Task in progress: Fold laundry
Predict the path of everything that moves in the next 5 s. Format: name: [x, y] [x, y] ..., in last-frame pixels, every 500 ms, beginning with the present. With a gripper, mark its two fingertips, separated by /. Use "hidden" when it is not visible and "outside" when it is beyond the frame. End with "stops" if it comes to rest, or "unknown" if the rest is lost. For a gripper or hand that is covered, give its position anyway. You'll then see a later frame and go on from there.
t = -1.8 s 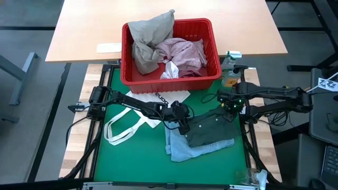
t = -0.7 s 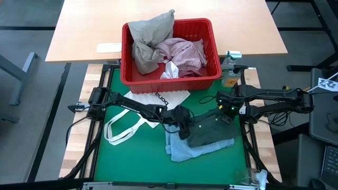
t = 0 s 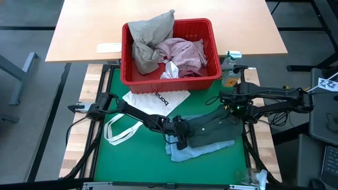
dark green shirt: [211, 128] [211, 128] [211, 128] [211, 128] [211, 129] [211, 129] [207, 130] [203, 131] stops
robot's left gripper: [189, 133]/[190, 137] [190, 134]/[190, 137] [183, 133]/[183, 136] [181, 134]/[183, 138] [184, 130]/[188, 134] [190, 133]/[191, 133] [186, 135]/[186, 135] [173, 141]/[173, 141] [172, 131]/[174, 134] [166, 132]/[169, 137] [165, 131]/[167, 134]
robot's right gripper: [238, 120]/[239, 120] [239, 120]/[239, 120] [238, 120]/[240, 118] [237, 121]/[240, 117] [237, 121]/[240, 116] [237, 120]/[240, 116] [238, 120]/[240, 116] [238, 121]/[240, 116] [230, 121]/[232, 117] [217, 116]/[219, 112] [207, 112]/[208, 107]

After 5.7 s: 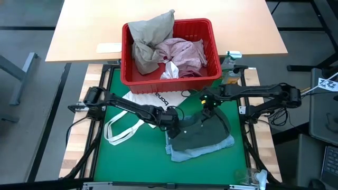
robot's left gripper: [172, 121]/[175, 125] [170, 121]/[173, 125] [171, 118]/[174, 122] [177, 119]/[180, 122] [177, 121]/[180, 124] [182, 136]/[184, 141] [181, 141]/[183, 146] [179, 148]/[180, 153] [180, 148]/[181, 154] [184, 140]/[185, 145] [186, 134]/[187, 139]
robot's right gripper: [204, 108]/[206, 104] [209, 107]/[211, 102] [213, 110]/[214, 105] [215, 124]/[215, 119] [223, 124]/[224, 119] [218, 123]/[219, 118] [217, 134]/[217, 128] [224, 139]/[225, 133] [227, 140]/[227, 133] [225, 120]/[226, 114] [218, 115]/[220, 110]

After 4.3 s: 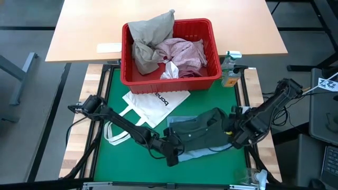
robot's left gripper: [182, 145]/[183, 150] [185, 135]/[187, 139] [186, 134]/[187, 139] [186, 134]/[187, 139] [186, 134]/[187, 139] [186, 133]/[187, 138] [186, 133]/[187, 138] [186, 133]/[187, 138] [186, 133]/[187, 138] [186, 131]/[187, 136] [186, 130]/[188, 134]
robot's right gripper: [225, 127]/[226, 120] [222, 115]/[224, 109] [215, 114]/[217, 110] [211, 116]/[212, 113] [209, 117]/[210, 114] [210, 117]/[210, 117] [210, 118]/[210, 117] [208, 116]/[210, 114] [206, 117]/[208, 114] [206, 120]/[206, 120] [217, 121]/[217, 121]

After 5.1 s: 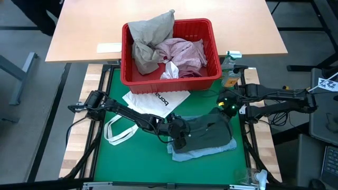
robot's left gripper: [186, 128]/[188, 133] [184, 125]/[186, 130] [178, 126]/[180, 131] [178, 125]/[180, 130] [179, 125]/[180, 129] [179, 125]/[181, 130] [178, 129]/[180, 134] stops
robot's right gripper: [220, 120]/[221, 120] [227, 115]/[227, 115] [226, 116]/[226, 115] [226, 118]/[229, 115] [226, 118]/[228, 115] [228, 120]/[231, 116] [225, 125]/[227, 121] [223, 122]/[225, 118] [221, 122]/[223, 118] [217, 119]/[219, 115] [219, 122]/[220, 121]

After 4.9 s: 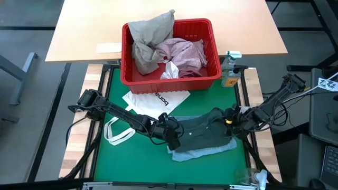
robot's left gripper: [179, 128]/[181, 133] [179, 131]/[181, 136] [179, 138]/[180, 143] [174, 141]/[176, 145] [179, 137]/[180, 143] [183, 123]/[185, 128] [175, 123]/[177, 128] [174, 124]/[176, 128] [177, 123]/[179, 128] stops
robot's right gripper: [218, 120]/[218, 119] [227, 120]/[227, 120] [229, 121]/[229, 121] [232, 126]/[233, 125] [231, 129]/[233, 126] [221, 114]/[223, 111] [217, 115]/[220, 111] [222, 120]/[224, 116] [224, 114]/[227, 110] [210, 114]/[212, 110] [218, 125]/[219, 122]

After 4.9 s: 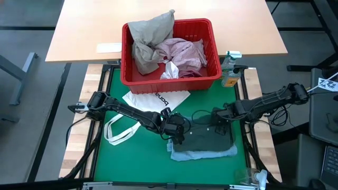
robot's left gripper: [179, 122]/[181, 126] [179, 122]/[182, 126] [195, 122]/[197, 127] [193, 122]/[196, 126] [194, 126]/[196, 131] [189, 145]/[191, 150] [182, 144]/[183, 149] [181, 146]/[182, 151] [183, 147]/[184, 152] [192, 116]/[194, 122] [183, 68]/[187, 72]
robot's right gripper: [218, 124]/[219, 120] [219, 122]/[220, 118] [208, 117]/[210, 113] [216, 120]/[217, 116] [215, 118]/[216, 114] [213, 143]/[213, 138] [221, 143]/[222, 139] [223, 144]/[224, 140] [223, 147]/[224, 142] [218, 146]/[216, 141] [207, 127]/[206, 122]

